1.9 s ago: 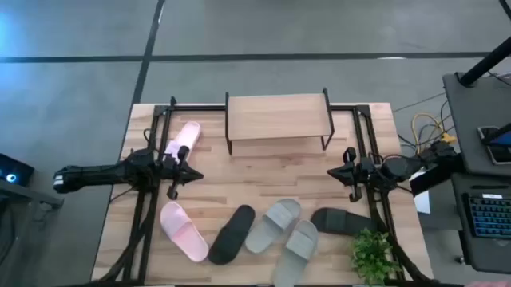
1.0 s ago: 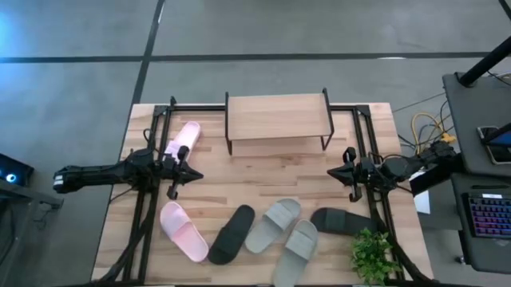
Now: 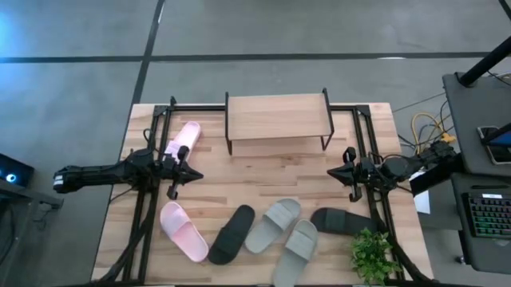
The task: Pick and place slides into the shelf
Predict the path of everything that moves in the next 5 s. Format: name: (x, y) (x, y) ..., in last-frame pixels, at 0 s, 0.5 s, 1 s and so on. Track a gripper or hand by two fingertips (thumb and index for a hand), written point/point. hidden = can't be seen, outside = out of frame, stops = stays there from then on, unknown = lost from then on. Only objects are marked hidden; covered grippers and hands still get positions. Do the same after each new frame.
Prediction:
robot's right gripper: (327, 172)/(327, 172) (339, 156)/(339, 156) (353, 141)/(353, 141) (353, 151)/(353, 151) (326, 142)/(326, 142) (323, 165)/(328, 160) (339, 201)/(348, 195) (340, 222)/(350, 218) (338, 222)/(348, 220) (332, 223)/(342, 221) (332, 217)/(336, 217)

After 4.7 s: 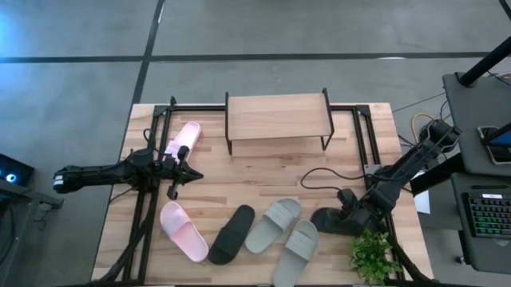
black slide: (343, 222) (338, 209) (333, 196) (327, 183) (324, 163) (321, 137) (313, 126) (311, 120) (312, 112) (312, 107) (312, 106)
robot's right gripper: (330, 222)/(339, 220) (333, 214)/(335, 214) (328, 201)/(328, 201) (319, 177)/(320, 176) (320, 158)/(320, 158) (320, 131)/(320, 131) (308, 120)/(308, 120) (306, 114)/(306, 114) (306, 101)/(306, 102) (307, 93)/(309, 96) (297, 98)/(303, 104)

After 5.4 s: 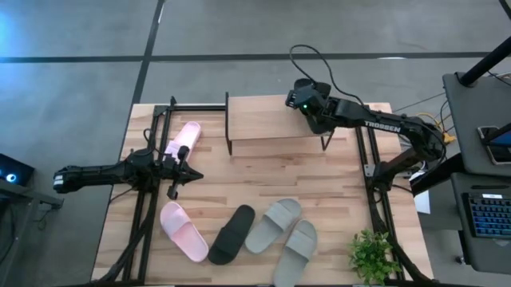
black slide: (312, 106) (306, 109) (305, 109) (305, 109) (305, 109) (308, 110) (312, 111) (317, 113) stops
robot's right gripper: (299, 94)/(308, 97) (307, 107)/(317, 107) (286, 117)/(292, 110) (278, 98)/(278, 98) (284, 98)/(284, 98) (297, 100)/(297, 100) (294, 104)/(294, 104) (298, 108)/(298, 108) (306, 110)/(306, 110) (296, 110)/(296, 110) (272, 169)/(272, 169)

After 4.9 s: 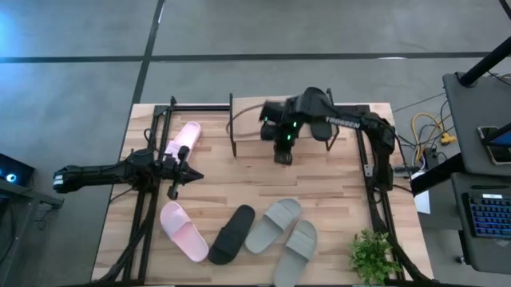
black slide: (232, 234) (232, 234) (232, 234) (232, 235) (232, 235) (233, 229) (237, 193) (252, 143) (262, 111) (272, 111) (280, 110)
robot's left gripper: (204, 177)/(204, 177) (204, 177)/(204, 177) (204, 177)/(204, 177) (204, 177)/(204, 177) (204, 177)/(204, 177) (204, 177)/(204, 177) (204, 177)/(204, 177) (195, 167)/(195, 167) (157, 144)/(157, 144) (178, 141)/(178, 142) (210, 131)/(211, 137)
robot's right gripper: (276, 159)/(276, 159) (246, 202)/(246, 195) (232, 222)/(236, 215) (227, 237)/(232, 229) (224, 249)/(227, 243) (225, 241)/(225, 241) (229, 198)/(229, 198) (250, 122)/(250, 122) (256, 101)/(256, 102) (265, 94)/(269, 97) (265, 96)/(275, 103)

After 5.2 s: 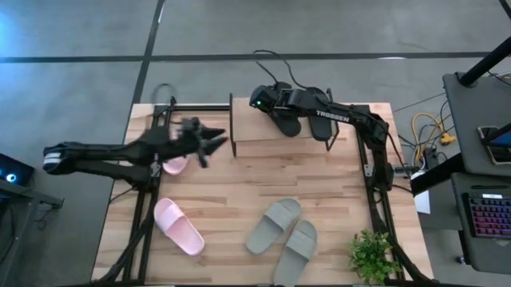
black slide: (283, 110) (279, 109) (279, 109) (280, 109) (282, 109) (292, 111) (293, 111) (295, 111) (300, 115) stops
hand on the left: outside outside outside outside (240, 283)/(235, 277) outside (248, 277)/(242, 270) (255, 275)/(251, 267) (261, 277)/(256, 270) (255, 275)/(250, 268) (255, 275)/(250, 268)
robot's left gripper: (224, 129)/(226, 135) (246, 119)/(250, 125) (256, 105)/(257, 105) (260, 102)/(260, 102) (265, 100)/(265, 101) (277, 108)/(277, 108) (271, 97)/(271, 97) (276, 95)/(276, 95) (283, 100)/(283, 100) (280, 93)/(280, 94) (279, 94)/(279, 94)
robot's right gripper: (264, 101)/(275, 105) (272, 98)/(285, 96) (296, 90)/(308, 85) (303, 86)/(315, 81) (305, 92)/(317, 87) (305, 95)/(316, 89) (307, 96)/(319, 91) (307, 96)/(319, 92) (313, 96)/(325, 92) (321, 117)/(332, 113) (320, 116)/(329, 113)

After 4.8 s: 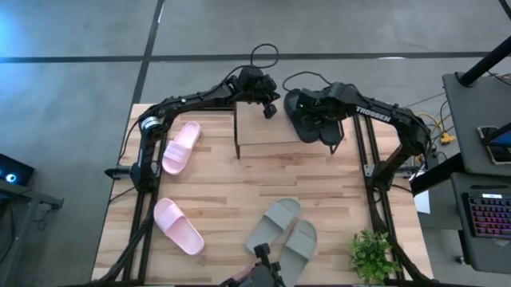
robot's left gripper: (279, 94)/(279, 94) (279, 95)/(279, 95) (280, 95)/(280, 95) (284, 96)/(284, 96) (287, 99)/(287, 99) (290, 94)/(290, 94) (284, 98)/(284, 98) (284, 93)/(284, 93) (280, 91)/(280, 91) stops
robot's right gripper: (322, 121)/(332, 118) (324, 111)/(331, 109) (322, 109)/(328, 108) (330, 104)/(336, 103) (326, 106)/(332, 106) (314, 120)/(320, 119) (311, 133)/(313, 132) (306, 137)/(306, 137) (297, 134)/(297, 134) (308, 129)/(308, 129) (328, 133)/(328, 133)

